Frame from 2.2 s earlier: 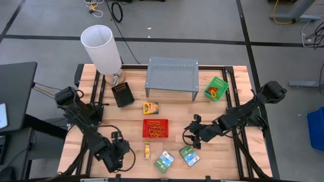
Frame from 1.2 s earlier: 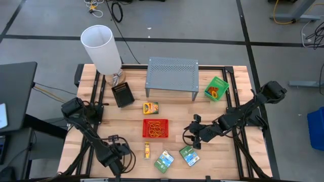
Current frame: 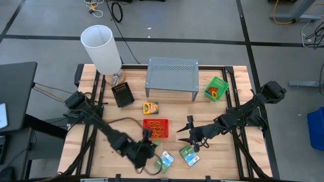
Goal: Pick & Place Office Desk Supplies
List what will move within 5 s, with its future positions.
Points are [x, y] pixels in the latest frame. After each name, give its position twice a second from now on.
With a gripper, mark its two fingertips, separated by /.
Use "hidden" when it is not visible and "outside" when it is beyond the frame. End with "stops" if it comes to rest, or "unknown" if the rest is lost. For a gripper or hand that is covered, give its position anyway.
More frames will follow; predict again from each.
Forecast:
small light green item: [157, 143] [169, 137] [176, 133] [177, 131] [178, 132] [187, 129] hidden hidden hidden hidden hidden
robot's left gripper: [157, 145]/[157, 145] [172, 137]/[172, 137] [175, 134]/[175, 134] [175, 132]/[175, 133] [170, 136]/[168, 139] [151, 141]/[150, 145] [148, 135]/[148, 138] [142, 135]/[142, 138] [139, 138]/[139, 142] stops
robot's right gripper: [178, 140]/[177, 132] [178, 137]/[177, 128] [177, 135]/[177, 127] [176, 130]/[176, 128] [177, 130]/[177, 130] [187, 129]/[187, 128] [201, 111]/[202, 111] [215, 96]/[215, 96] [222, 93]/[222, 93] [216, 93]/[221, 91] [212, 92]/[218, 90]

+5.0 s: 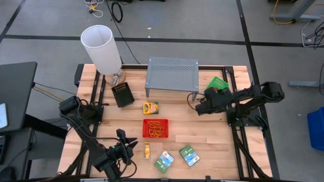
robot's left gripper: [137, 138]/[138, 141] [136, 144]/[137, 148] [140, 153]/[140, 157] outside outside [167, 171]/[165, 175] [147, 127]/[148, 130] [142, 105]/[144, 108] [145, 107]/[146, 109] stops
robot's right gripper: [212, 92]/[218, 90] [193, 114]/[196, 109] [184, 139]/[184, 133] [184, 141]/[183, 134] [184, 144]/[184, 137] [187, 148]/[186, 141] [187, 147]/[186, 140] [186, 143]/[185, 136] stops

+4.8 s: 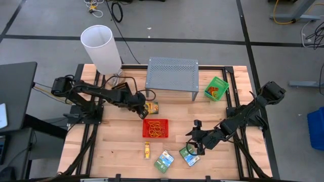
yellow crayon box: [151, 108] [151, 108] [151, 108] [152, 108] [154, 108] [156, 108] [158, 110] [157, 110] [150, 108] hidden hidden
robot's left gripper: [143, 109]/[145, 111] [143, 106]/[145, 107] [144, 111]/[149, 114] [143, 112]/[149, 115] [146, 108]/[151, 110] [148, 110]/[151, 112] [149, 110]/[149, 110] [150, 107]/[150, 107] [142, 104]/[142, 104] [126, 96]/[126, 96] [117, 90]/[117, 90]

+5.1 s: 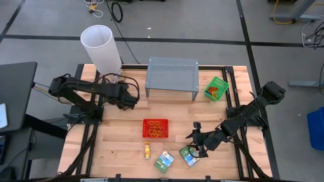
robot's left gripper: [116, 90]/[116, 90] [112, 89]/[112, 89] [112, 88]/[112, 88] [113, 89]/[113, 89] [112, 87]/[114, 89] [112, 83]/[117, 88] [120, 82]/[125, 87] [142, 103]/[146, 110] [147, 114]/[150, 123] stops
robot's right gripper: [187, 146]/[186, 138] [187, 146]/[185, 138] [187, 146]/[185, 139] [186, 146]/[185, 139] [186, 146]/[185, 139] [186, 146]/[185, 139] [186, 145]/[185, 138] [190, 152]/[188, 145] [192, 152]/[190, 146] [197, 159]/[195, 152] [196, 164]/[194, 157]

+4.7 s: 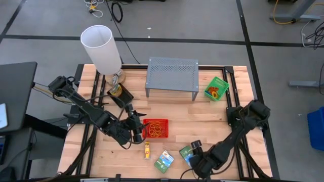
green and blue pack: [189, 156] [188, 154] [187, 151] [184, 143] [181, 147] [175, 143] [172, 137] [171, 134] [171, 133] [169, 130] [164, 123]
robot's left gripper: [147, 115]/[149, 123] [147, 116]/[149, 124] [147, 116]/[149, 124] [147, 116]/[150, 124] [147, 116]/[150, 124] [151, 131]/[150, 140] [159, 132]/[160, 142] [166, 126]/[167, 135] [167, 127]/[168, 132] [167, 127]/[168, 130] [163, 121]/[164, 124]
robot's right gripper: [196, 162]/[193, 155] [195, 164]/[194, 157] [192, 157]/[191, 153] [189, 149]/[189, 149] [186, 149]/[186, 149] [179, 145]/[179, 145] [175, 139]/[175, 139] [173, 136]/[173, 136] [173, 135]/[173, 135] [170, 131]/[170, 125] [173, 130]/[173, 120]

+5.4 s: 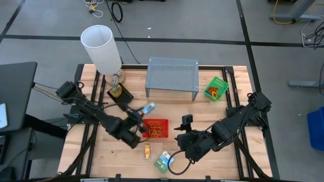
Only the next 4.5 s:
green and blue pack: [147, 109] [125, 97] [116, 92] [115, 92] [115, 92] [117, 93] stops
robot's left gripper: [144, 108]/[146, 110] [124, 99]/[126, 101] [117, 97]/[119, 98] [116, 97]/[119, 98] [116, 98]/[118, 99] [113, 96]/[120, 98] [115, 92]/[122, 95] [122, 93]/[130, 98] [135, 123]/[139, 131] [139, 135]/[139, 144]
robot's right gripper: [175, 137]/[174, 128] [171, 146]/[169, 138] [170, 148]/[168, 139] [169, 147]/[167, 139] [169, 148]/[167, 139] [169, 148]/[167, 139] [169, 148]/[167, 139] [171, 153]/[168, 144] [168, 165]/[166, 156] [165, 161]/[165, 153]

